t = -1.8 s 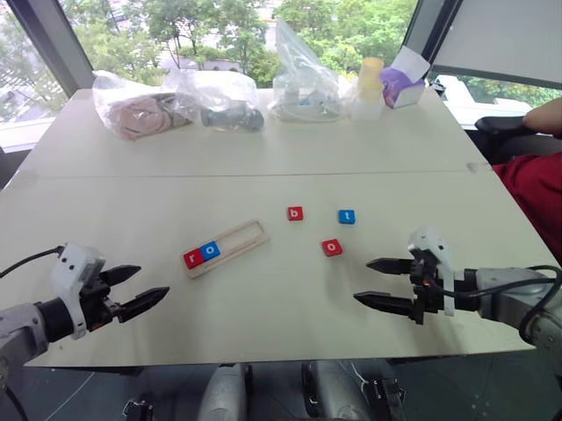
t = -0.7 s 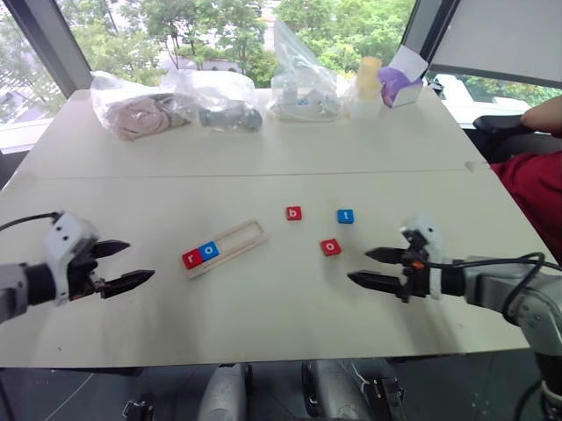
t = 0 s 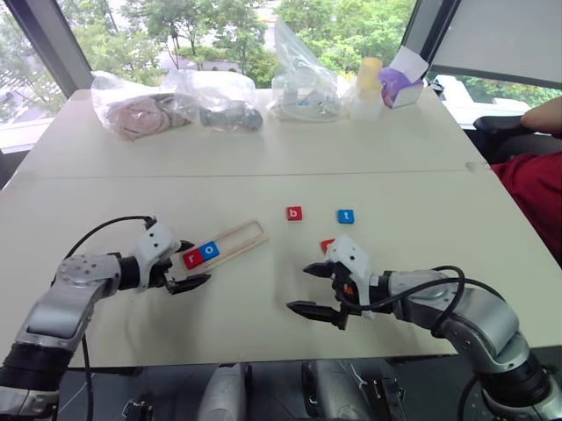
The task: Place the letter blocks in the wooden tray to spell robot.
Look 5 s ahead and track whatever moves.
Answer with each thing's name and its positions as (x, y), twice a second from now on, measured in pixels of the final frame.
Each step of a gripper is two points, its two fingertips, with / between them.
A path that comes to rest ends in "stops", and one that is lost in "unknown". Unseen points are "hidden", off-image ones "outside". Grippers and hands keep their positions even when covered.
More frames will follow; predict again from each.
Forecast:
wooden tray: (225, 249) (241, 255) (251, 262) (253, 267) (248, 269) stops
red letter r block: (193, 258) (206, 258) (216, 262) (219, 265) (213, 268) stops
blue letter o block: (210, 251) (224, 253) (234, 260) (237, 264) (232, 266) stops
red letter b block: (294, 213) (294, 213) (294, 213) (294, 213) (286, 213) (288, 213) (287, 213) (283, 216) (288, 221) (321, 233) (354, 245)
left gripper: (195, 245)/(212, 275) (211, 244)/(219, 277) (222, 248)/(224, 282) (226, 250)/(225, 287) (185, 239)/(194, 275) (174, 216)/(198, 244) (171, 205)/(203, 229) (175, 218)/(205, 243) (179, 228)/(206, 255) (203, 229)/(226, 259) (228, 230)/(247, 263)
right gripper: (302, 270)/(286, 305) (330, 249)/(309, 274) (342, 241)/(319, 261) (339, 235)/(314, 255) (310, 209)/(281, 225) (300, 204)/(270, 218) (289, 201)/(260, 214) (284, 204)/(257, 217) (292, 212)/(268, 226) (328, 222)/(305, 232) (363, 232)/(342, 237)

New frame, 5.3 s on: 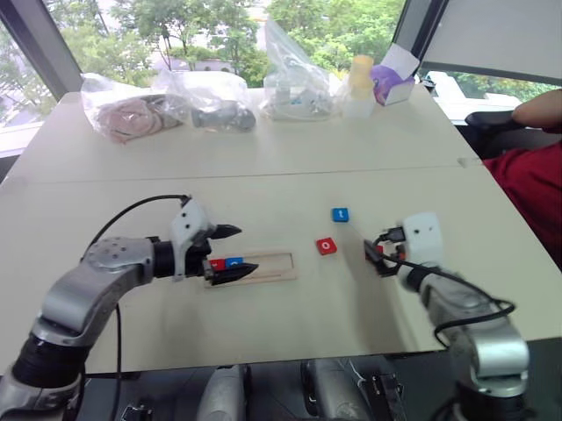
red letter b block: (374, 253) (372, 252) (372, 253) (319, 254) (266, 255) (254, 262) stops
red letter o block: (325, 246) (325, 246) (325, 246) hidden hidden hidden hidden hidden (325, 246) (332, 245) (357, 247)
left gripper: (242, 231)/(259, 265) (232, 235)/(240, 275) (212, 245)/(225, 280) (196, 247)/(210, 282) (183, 250)/(198, 285) (187, 249)/(205, 283) (190, 250)/(207, 283) (206, 243)/(222, 277) (223, 235)/(237, 271) (231, 235)/(244, 270) (232, 231)/(246, 266)
right gripper: (385, 239)/(364, 240) (387, 249)/(378, 284) (367, 242)/(363, 266) (315, 245)/(312, 263) (262, 244)/(259, 264) (250, 252)/(248, 271) (245, 253)/(242, 275) (279, 244)/(270, 264) (314, 236)/(297, 253) (332, 234)/(321, 246) (359, 234)/(345, 244)

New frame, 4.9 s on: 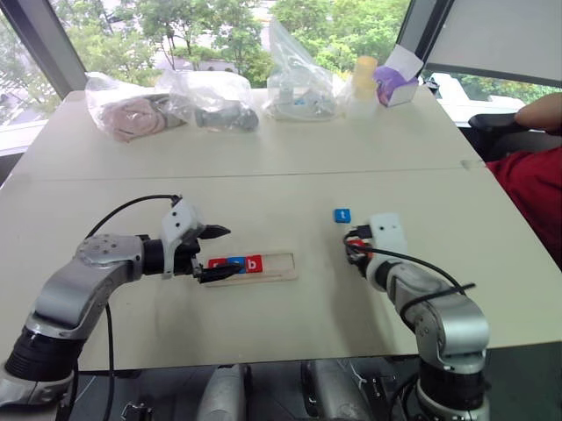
red letter o block: (356, 246) (364, 250) (363, 250) (364, 251) (301, 249) (274, 263) stops
blue letter t block: (342, 216) (340, 215) (338, 215) (340, 216) hidden (340, 216) (342, 216) (343, 216) (342, 216) (336, 218) (357, 225)
left gripper: (231, 232)/(245, 267) (236, 229)/(249, 264) (220, 240)/(231, 277) (203, 246)/(218, 282) (198, 242)/(212, 277) (205, 245)/(220, 280) (217, 232)/(234, 267) (230, 219)/(248, 253) (250, 207)/(270, 239) (248, 209)/(266, 240) (249, 213)/(266, 246)
right gripper: (357, 236)/(345, 246) (371, 227)/(343, 237) (374, 241)/(364, 269) (359, 240)/(357, 260) (293, 239)/(292, 260) (267, 253)/(265, 273) (296, 232)/(286, 249) (326, 211)/(308, 225) (342, 201)/(315, 213) (341, 209)/(324, 217) (362, 216)/(345, 225)

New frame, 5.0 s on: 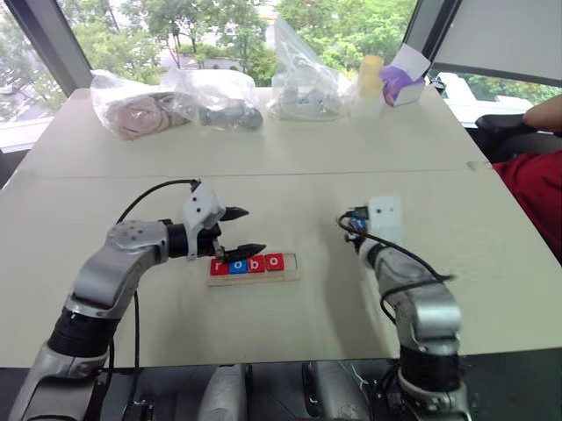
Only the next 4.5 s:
blue letter t block: (357, 225) (362, 240) (362, 248) (362, 254) (357, 260) (293, 261) (290, 261) (286, 259) (284, 258) (282, 257)
left gripper: (249, 213)/(266, 246) (243, 222)/(257, 257) (235, 229)/(246, 266) (223, 233)/(232, 272) (215, 232)/(223, 268) (212, 239)/(223, 275) (214, 243)/(227, 279) (216, 239)/(228, 276) (216, 237)/(229, 273) (210, 234)/(224, 270)
right gripper: (362, 216)/(345, 225) (369, 228)/(356, 244) (371, 233)/(362, 259) (365, 239)/(359, 275) (356, 251)/(352, 268) (294, 251)/(292, 271) (291, 251)/(289, 271) (286, 245)/(285, 268) (285, 237)/(283, 264) (289, 233)/(285, 265)

